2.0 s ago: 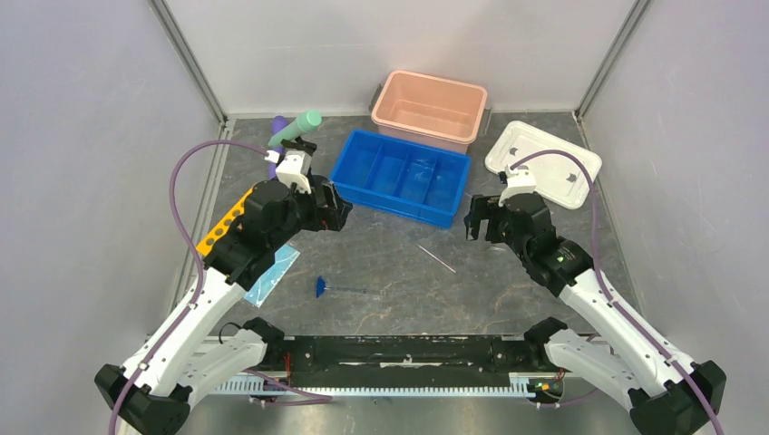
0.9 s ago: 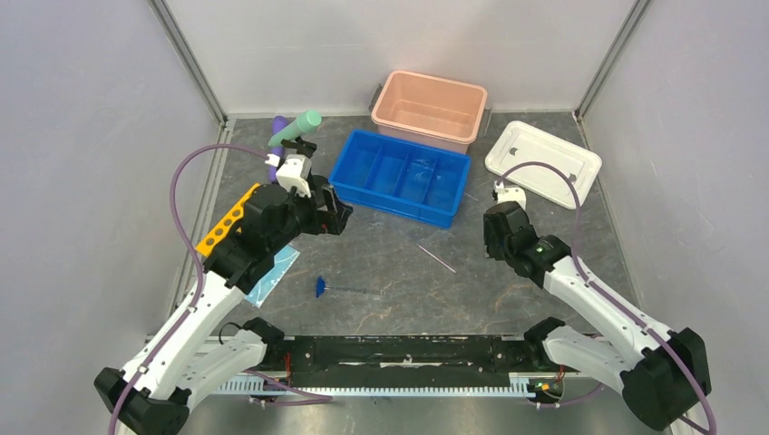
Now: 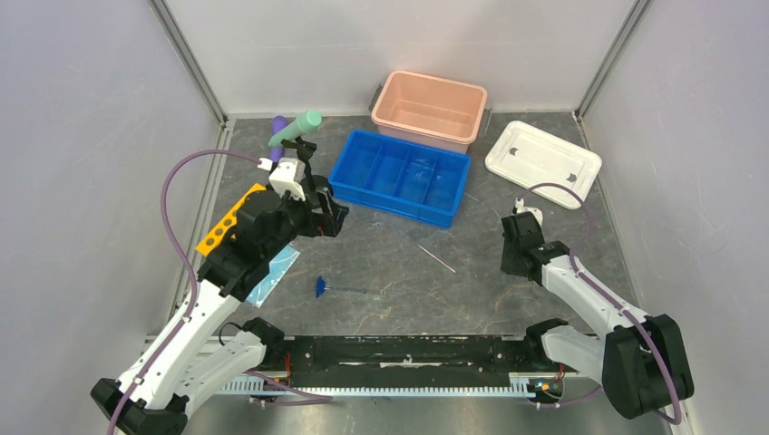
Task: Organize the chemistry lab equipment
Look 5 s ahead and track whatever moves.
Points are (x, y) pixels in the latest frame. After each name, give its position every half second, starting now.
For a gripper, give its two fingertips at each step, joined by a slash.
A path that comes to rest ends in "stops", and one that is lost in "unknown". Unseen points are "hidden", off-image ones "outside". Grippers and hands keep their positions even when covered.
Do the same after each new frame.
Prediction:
robot's right gripper: (508, 266)/(513, 267) (506, 269)/(511, 269) (505, 269)/(506, 270) (504, 265)/(505, 265) (482, 224)/(482, 224) (442, 186)/(442, 186) (444, 181)/(444, 181) (444, 188)/(444, 188) (444, 182)/(445, 183) stops

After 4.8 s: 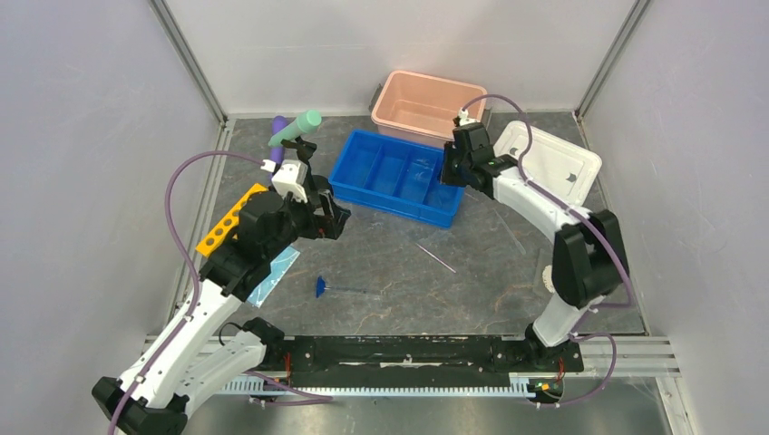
clear glass test tube: (436, 258) (436, 258) (436, 258) hidden hidden (416, 247) (403, 247) (395, 247) (394, 246) (391, 247) (382, 243)
robot's left gripper: (316, 206)/(348, 210) (306, 211)/(339, 213) (302, 211)/(335, 212) (304, 213)/(337, 214) (307, 214)/(340, 216) (317, 222)/(348, 226) (330, 228)/(359, 231) (354, 229)/(376, 231) (368, 229)/(383, 229) (375, 228)/(380, 228) (365, 223)/(369, 223)
robot's right gripper: (440, 177)/(445, 177) (439, 231)/(449, 224) (426, 261)/(435, 250) (429, 265)/(438, 254) (436, 264)/(439, 259) (434, 264)/(437, 260) (424, 265)/(427, 261) (408, 261)/(411, 256) (405, 261)/(408, 256) (405, 263)/(407, 258) (404, 266)/(414, 249)

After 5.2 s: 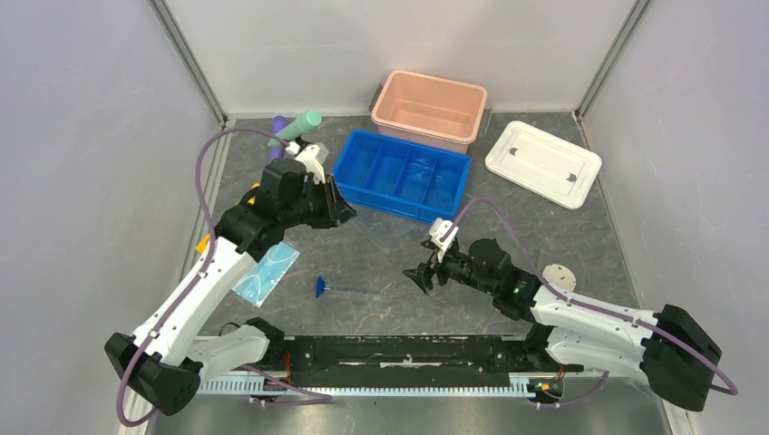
clear glass test tube: (367, 230) (297, 203) (252, 193) (241, 179) (243, 178) (245, 178) (248, 183) (250, 189) stops
robot's left gripper: (349, 213)/(354, 212) (281, 194)/(287, 192) (233, 170)/(239, 167) (218, 157)/(224, 154) (222, 155)/(227, 152) (227, 160)/(233, 157) (235, 168)/(241, 165) (240, 174)/(246, 171) (241, 180)/(251, 175) (237, 182)/(259, 170) (253, 179)/(278, 167)
robot's right gripper: (403, 271)/(419, 244) (409, 274)/(429, 245) (410, 276)/(428, 247) (409, 277)/(427, 248) (409, 279)/(427, 249) (409, 279)/(426, 250) (409, 279)/(426, 249) (409, 279)/(427, 250) (410, 279)/(428, 249) (411, 280)/(430, 251) (416, 278)/(438, 255)

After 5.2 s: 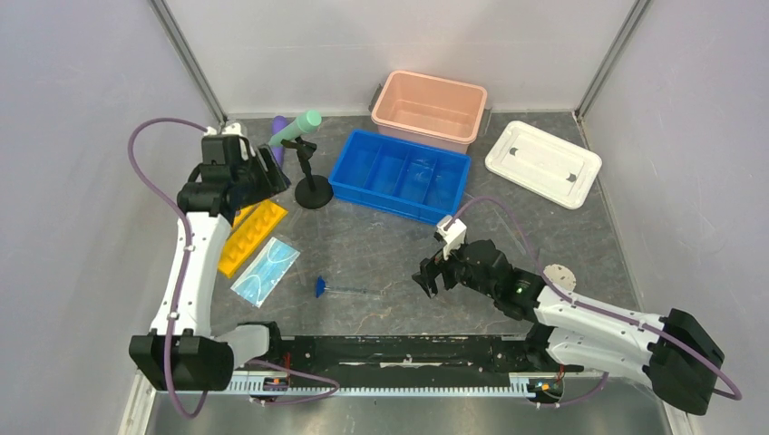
graduated cylinder with blue base: (348, 290) (348, 290) (348, 290) (350, 290) (363, 282) (376, 275) (381, 274) (383, 266) (392, 243) (401, 221) (402, 222)
robot's left gripper: (265, 192)/(288, 182) (304, 253)/(323, 246) (312, 277)/(326, 271) (320, 280)/(326, 277) (336, 277)/(336, 277) (353, 258)/(353, 258) (355, 259)/(355, 259) (353, 244)/(367, 241) (341, 201)/(353, 192) (362, 198)/(362, 183) (377, 204)/(369, 187)
robot's right gripper: (413, 275)/(436, 253) (408, 271)/(432, 251) (408, 269)/(433, 249) (408, 269)/(432, 248) (392, 285)/(409, 262) (367, 283)/(377, 258) (372, 279)/(374, 273) (370, 277)/(372, 271) (376, 251)/(378, 244) (388, 228)/(392, 220) (389, 224)/(393, 217)

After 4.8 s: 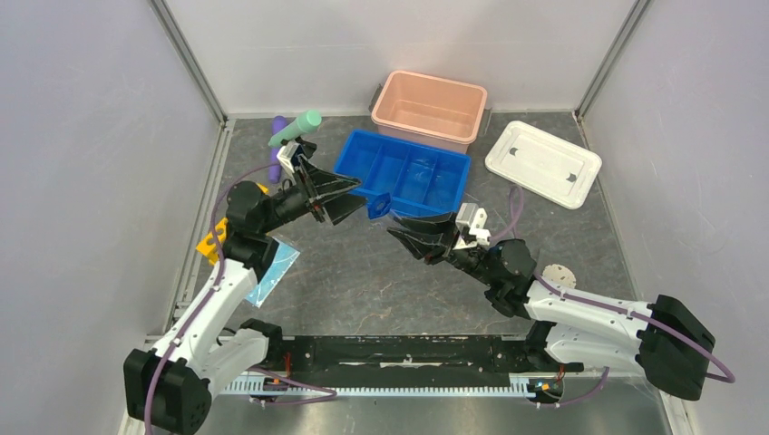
graduated cylinder with blue base: (402, 221) (402, 222) (398, 218) (390, 212) (353, 205) (308, 197) (268, 190) (262, 184) (258, 181) (258, 186) (261, 192)
robot's left gripper: (367, 198)/(361, 182) (380, 202)/(375, 191) (373, 198)/(373, 198) (371, 187)/(371, 187) (325, 187)/(325, 187) (276, 187)/(276, 187) (254, 169)/(254, 169) (240, 158)/(240, 158) (240, 166)/(240, 166) (239, 170)/(239, 170) (244, 180)/(244, 180)
robot's right gripper: (389, 226)/(392, 218) (388, 225)/(392, 217) (386, 233)/(393, 220) (395, 245)/(416, 212) (416, 243)/(441, 215) (424, 246)/(450, 218) (426, 248)/(453, 221) stops

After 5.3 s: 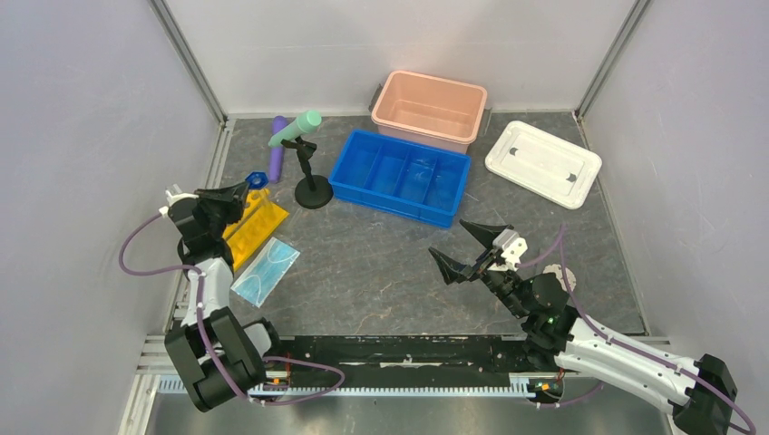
clear plastic pipette: (511, 233) (511, 233) (511, 233) hidden hidden (511, 233) (510, 232) (505, 226) (484, 218) (451, 197) (434, 181)
robot's left gripper: (246, 185)/(246, 183) (244, 192)/(244, 176) (228, 180)/(237, 157) (276, 174)/(295, 162) (333, 227)/(352, 228) (342, 231)/(362, 236) (339, 230)/(361, 234) (334, 230)/(358, 234) (345, 230)/(366, 233) (354, 225)/(375, 228) (331, 214)/(356, 219)
robot's right gripper: (429, 247)/(457, 221) (427, 248)/(454, 224) (443, 242)/(475, 232) (456, 240)/(492, 230) (482, 226)/(507, 220) (506, 227)/(523, 225) (508, 229)/(513, 229) (505, 226)/(505, 226) (485, 221)/(485, 221) (455, 198)/(455, 198) (422, 167)/(422, 167)

